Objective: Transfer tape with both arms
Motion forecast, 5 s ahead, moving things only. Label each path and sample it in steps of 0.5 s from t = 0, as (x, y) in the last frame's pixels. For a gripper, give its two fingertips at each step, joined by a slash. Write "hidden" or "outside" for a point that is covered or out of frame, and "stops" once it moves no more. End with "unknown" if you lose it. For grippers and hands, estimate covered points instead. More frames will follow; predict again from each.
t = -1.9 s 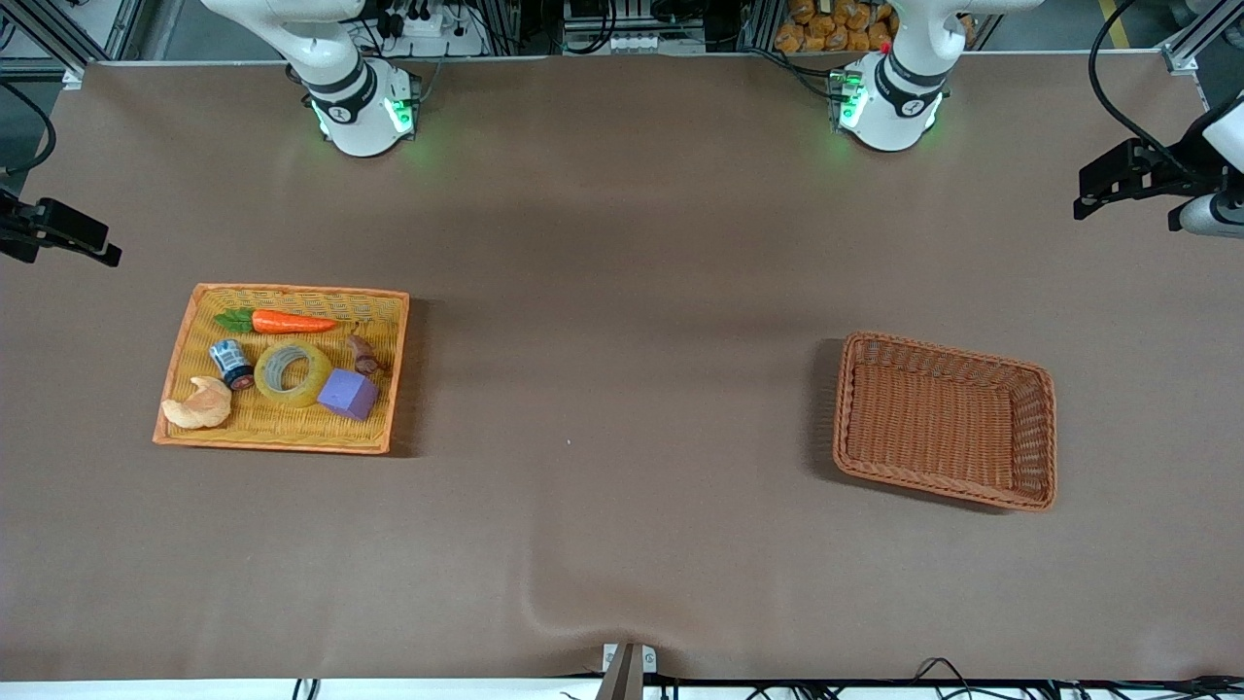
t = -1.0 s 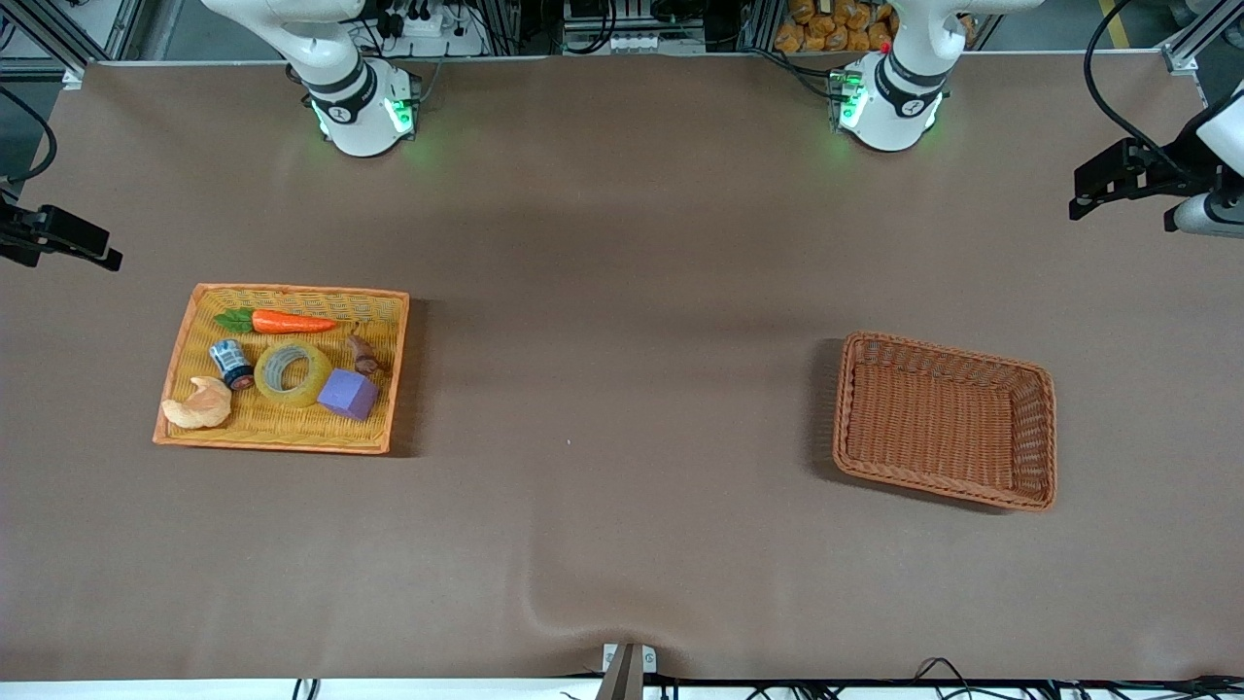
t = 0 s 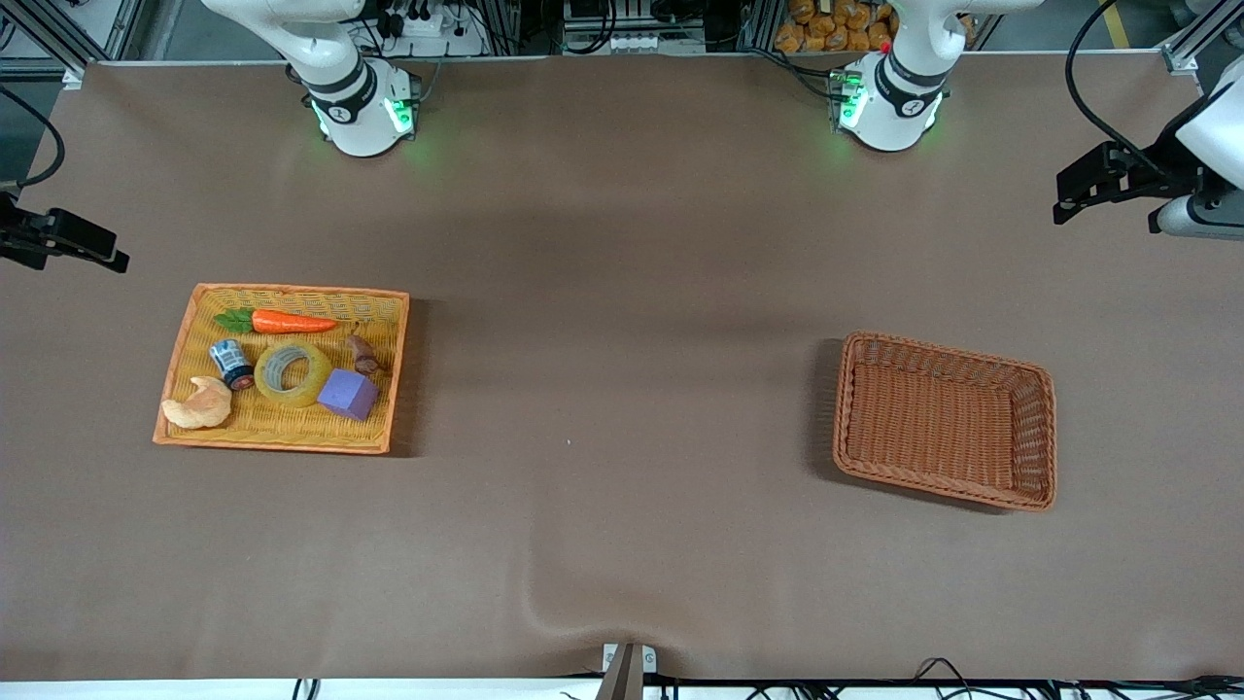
yellow tape roll: (293, 373) (293, 373) (293, 373) (293, 373) (293, 373) (293, 373) (290, 373) (265, 371) (441, 356) (593, 375) (648, 369)
robot's left gripper: (1059, 218)/(1146, 225) (1058, 221)/(1145, 229) (1048, 235)/(1134, 236) (1049, 249)/(1134, 249) (1053, 272)/(1138, 270) (1034, 315)/(1114, 313) (961, 359)/(1031, 361) (942, 375)/(1008, 370) (865, 377)/(928, 371) (829, 400)/(892, 392) (813, 411)/(875, 397)
robot's right gripper: (47, 262)/(123, 265) (73, 271)/(148, 271) (161, 299)/(225, 293) (241, 333)/(294, 313) (289, 362)/(335, 336) (296, 366)/(333, 344) (303, 360)/(314, 354) (279, 356)/(291, 348) (458, 341)/(472, 333) (628, 366)/(641, 360) (675, 357)/(688, 353)

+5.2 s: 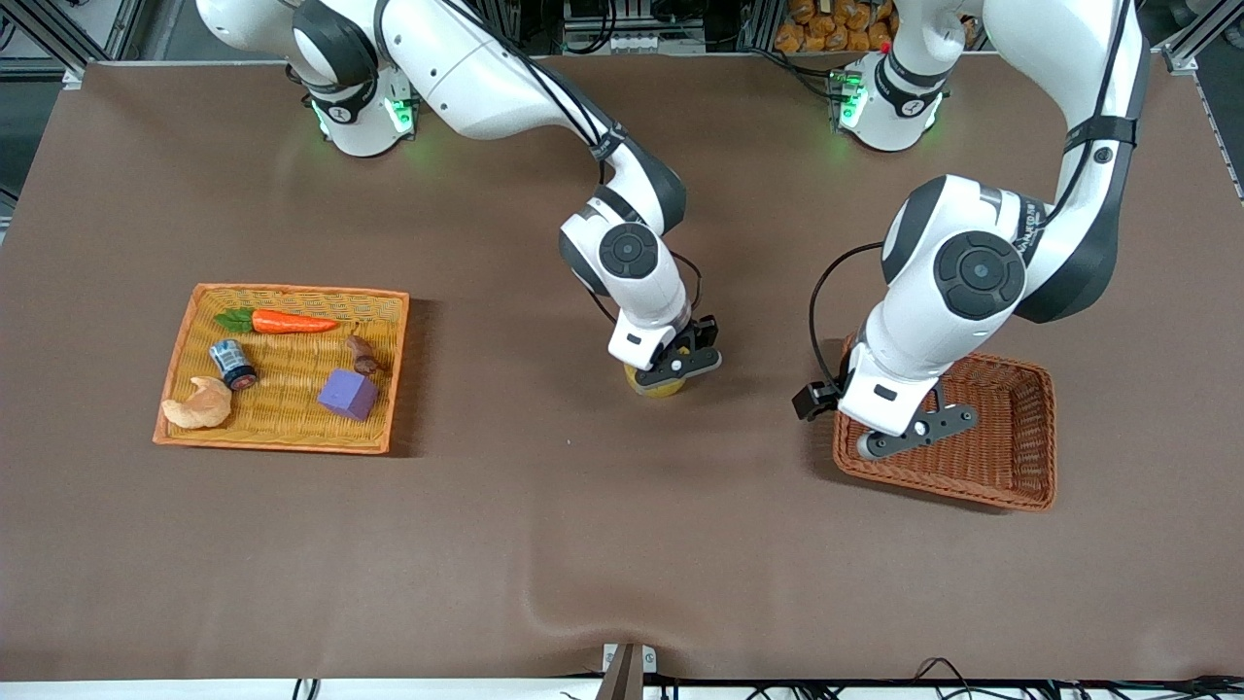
yellow tape roll: (657, 364) (655, 364) (655, 364) (655, 364) (655, 364) (655, 364) (646, 361) (640, 365) (756, 406) (889, 448) (947, 430)
robot's left gripper: (810, 414)/(870, 395) (791, 411)/(850, 392) (701, 399)/(755, 383) (663, 377)/(714, 365) (651, 365)/(701, 355) (647, 355)/(695, 347) (659, 355)/(677, 351) (659, 360)/(671, 357) (733, 388)/(746, 382) (909, 433)/(919, 422) (956, 409)/(964, 397)
robot's right gripper: (672, 363)/(697, 355) (592, 365)/(649, 354) (406, 364)/(467, 358) (189, 342)/(252, 343) (70, 304)/(147, 306) (26, 254)/(106, 254) (12, 256)/(95, 259) (11, 253)/(95, 258) (27, 249)/(107, 253) (19, 248)/(100, 253) (3, 246)/(86, 250)

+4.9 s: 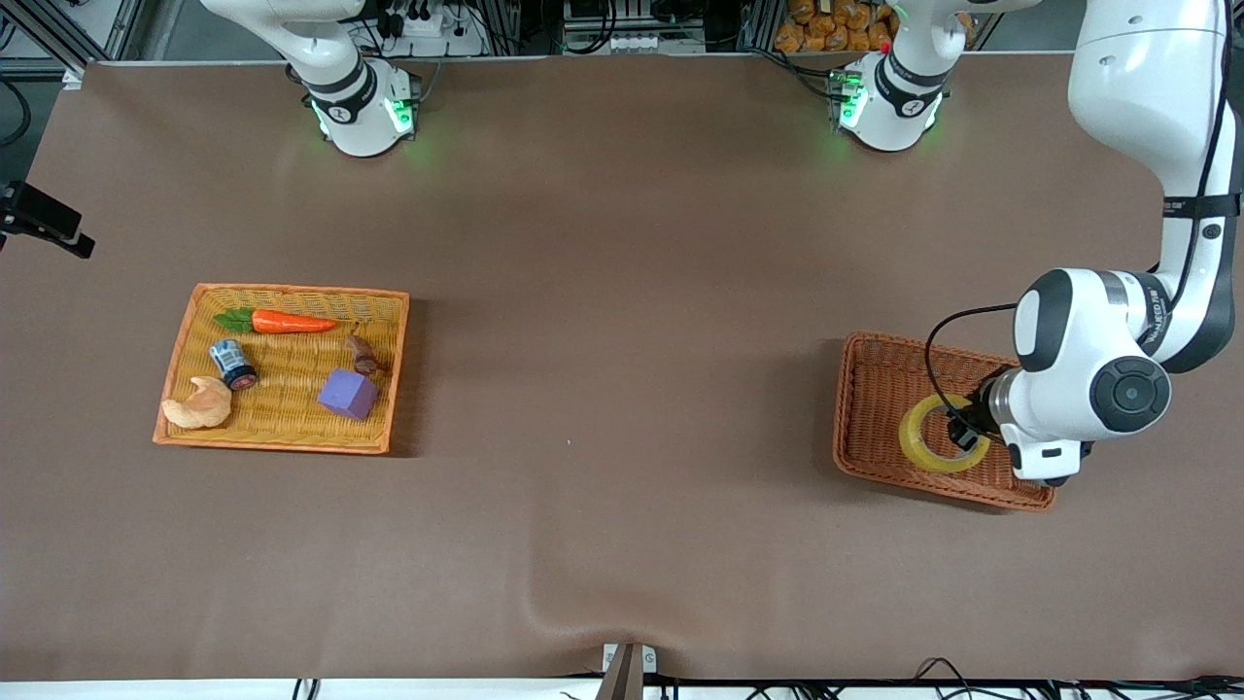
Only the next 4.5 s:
yellow tape roll: (945, 434) (952, 421) (946, 409) stops
robot's left gripper: (954, 415)/(962, 404) (961, 405)/(968, 393) (956, 400)/(971, 380) (998, 414)/(1042, 374) (1020, 362)/(1083, 337) (1013, 278)/(1093, 276) (1039, 231)/(1125, 242) (1055, 232)/(1137, 239) (1062, 238)/(1146, 247) (1051, 249)/(1135, 259)

